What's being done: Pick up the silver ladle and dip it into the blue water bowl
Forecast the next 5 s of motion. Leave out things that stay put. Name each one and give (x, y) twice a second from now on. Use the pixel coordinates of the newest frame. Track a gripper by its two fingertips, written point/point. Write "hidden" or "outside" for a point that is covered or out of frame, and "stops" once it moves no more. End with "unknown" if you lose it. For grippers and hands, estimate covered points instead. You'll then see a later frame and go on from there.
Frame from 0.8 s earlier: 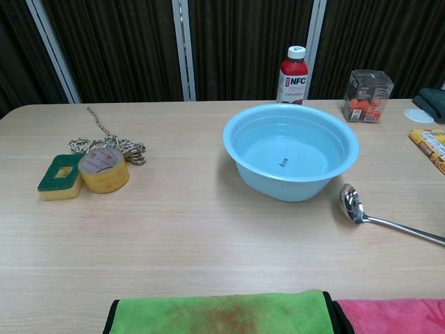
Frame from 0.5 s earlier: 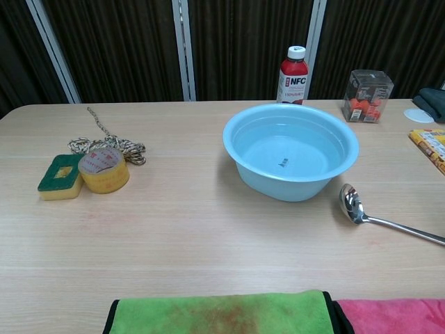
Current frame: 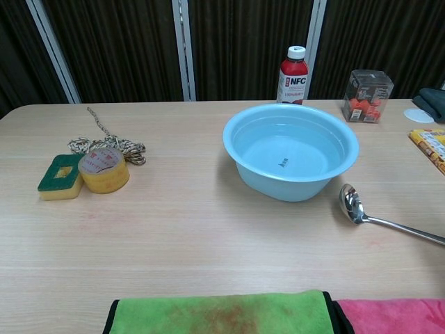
silver ladle: (398, 224) (398, 224) (398, 224) (398, 224) (398, 224) (402, 236) (407, 238) (413, 236) (421, 221) (429, 188) (407, 153)
robot gripper with orange fingertips: outside outside (418, 207)/(437, 234) (419, 217)/(436, 243) (414, 228)/(429, 248) (417, 231)/(424, 241) (431, 225)/(434, 233) (444, 219)/(444, 227) outside outside outside

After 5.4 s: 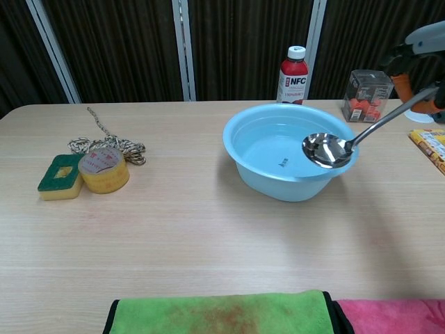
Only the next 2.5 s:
silver ladle: (375, 126) (350, 129) (329, 145) (323, 152) (318, 142) (321, 117)
robot gripper with orange fingertips: (407, 102)/(414, 109) (367, 115)/(371, 121) (346, 133)/(351, 138) (335, 145)/(340, 151) (333, 132)/(337, 137) (342, 103)/(347, 108)

